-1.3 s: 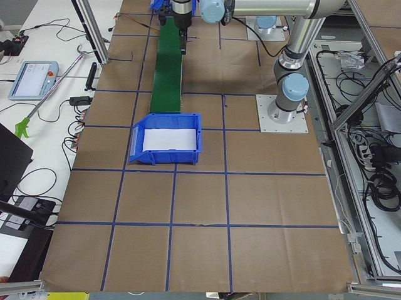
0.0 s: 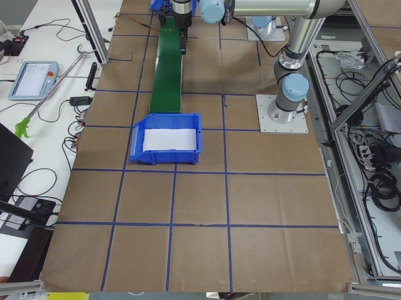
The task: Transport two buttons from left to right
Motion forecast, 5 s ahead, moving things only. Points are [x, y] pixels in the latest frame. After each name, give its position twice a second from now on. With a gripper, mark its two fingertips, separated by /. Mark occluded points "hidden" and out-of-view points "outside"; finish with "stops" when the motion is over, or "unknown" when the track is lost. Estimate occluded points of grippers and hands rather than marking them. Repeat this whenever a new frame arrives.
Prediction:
robot's right gripper: outside [171, 0]/outside [171, 1]/outside outside outside outside outside outside outside outside outside

